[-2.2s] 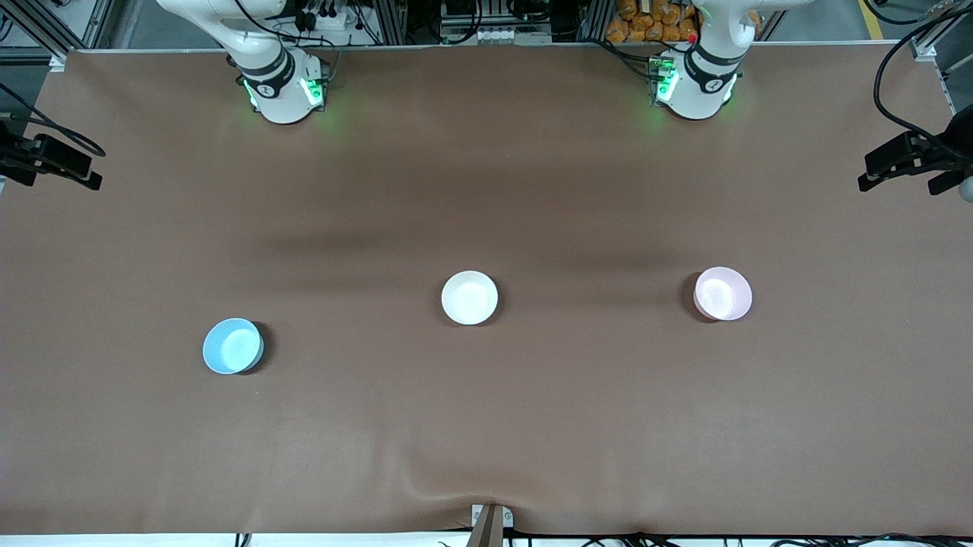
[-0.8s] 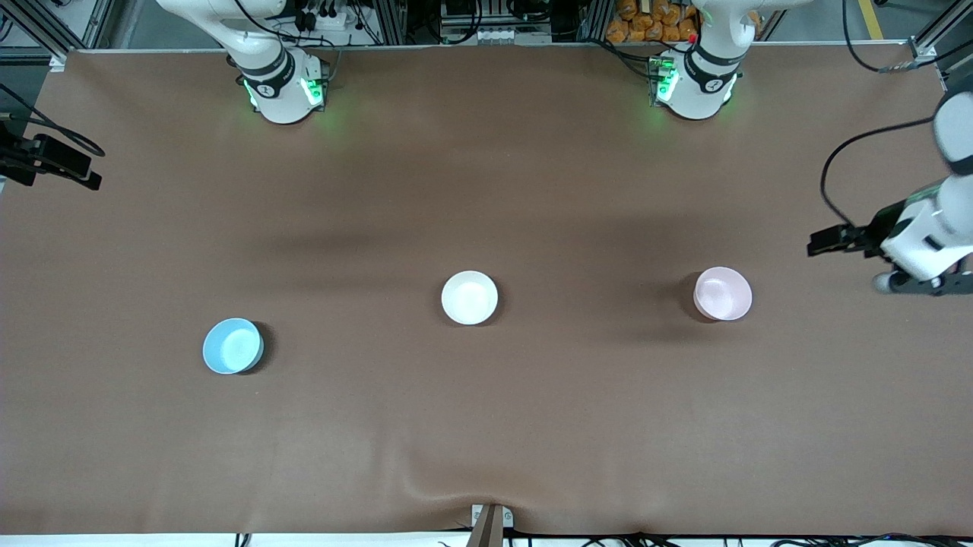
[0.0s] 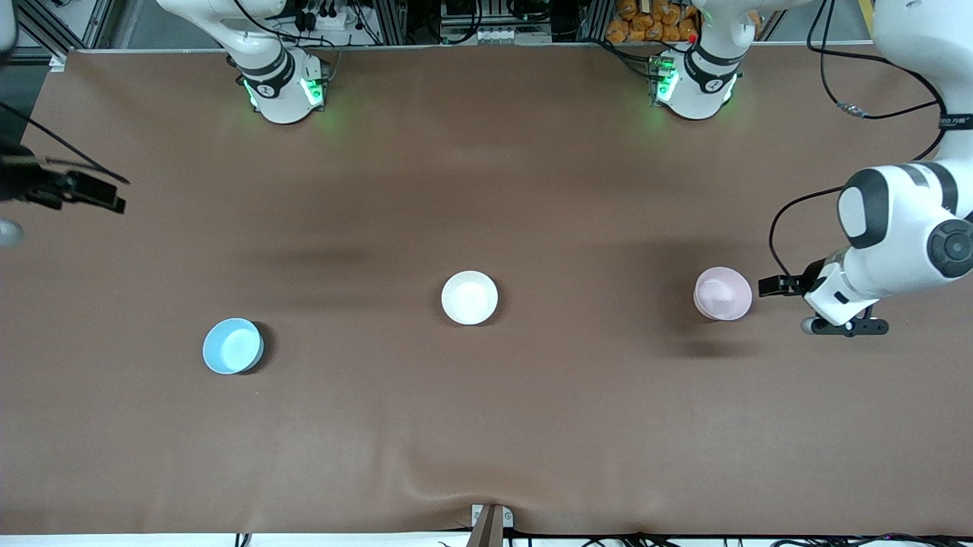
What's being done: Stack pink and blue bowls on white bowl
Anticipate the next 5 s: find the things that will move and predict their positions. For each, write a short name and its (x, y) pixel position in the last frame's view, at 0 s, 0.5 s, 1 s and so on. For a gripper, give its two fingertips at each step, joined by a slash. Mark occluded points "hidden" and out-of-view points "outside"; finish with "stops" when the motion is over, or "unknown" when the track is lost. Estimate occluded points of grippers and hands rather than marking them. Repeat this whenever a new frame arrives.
pink bowl: (722, 293) (722, 293) (722, 293) (722, 295) (709, 314) (644, 321) (551, 305) (494, 297) (472, 297) stops
robot's left gripper: (762, 293)/(806, 293) (743, 292)/(778, 293) (739, 295)/(762, 297) (746, 300)/(747, 300) (740, 319)/(741, 319) (673, 326)/(674, 326) (576, 304)/(577, 304) (510, 291)/(511, 291) (496, 296)/(497, 296) stops
robot's right gripper: (66, 206)/(123, 209) (111, 293)/(162, 297) (136, 314)/(183, 317) (141, 322)/(188, 325) (139, 334)/(185, 337) (143, 337)/(189, 340) (151, 338)/(196, 341) (165, 344)/(208, 348) (174, 356)/(215, 360) (179, 358)/(219, 363) (184, 354)/(223, 359)

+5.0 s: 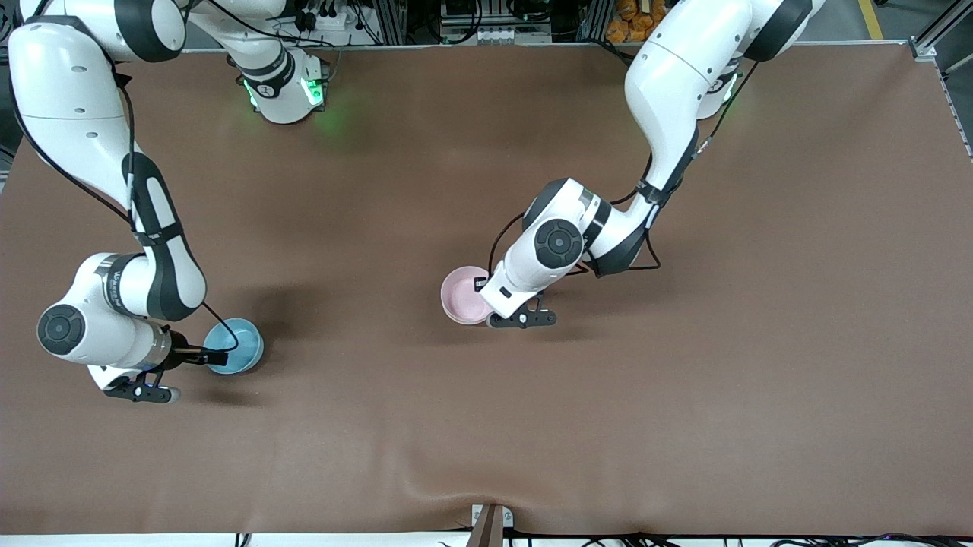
blue bowl: (233, 346) (233, 346) (233, 357) (256, 359) (330, 337) (413, 311) (452, 294) (467, 284) (467, 290) stops
robot's left gripper: (493, 293)/(494, 293) (493, 292)/(495, 292) (483, 305)/(514, 303) (572, 340)/(616, 334) (678, 346)/(726, 344) (768, 306)/(822, 304) (807, 213)/(870, 211) (823, 170)/(889, 166) (839, 182)/(905, 181) stops
robot's right gripper: (184, 355)/(222, 360) (197, 351)/(224, 355) (212, 356)/(213, 356) (224, 354)/(226, 355) (300, 329)/(302, 329) (400, 299)/(401, 299) (445, 269)/(446, 270) (445, 274)/(446, 275) (442, 274)/(447, 276) (413, 270)/(444, 283) (263, 285)/(302, 300)

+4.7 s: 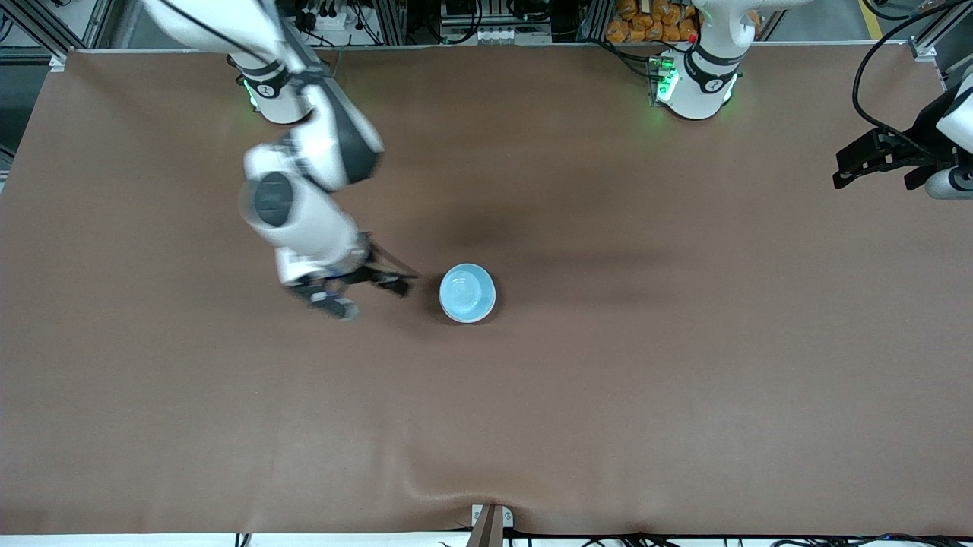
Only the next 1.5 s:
robot's right gripper: (368, 274)/(405, 291) (211, 279)/(251, 291) (113, 230)/(168, 234) (33, 202)/(94, 201)

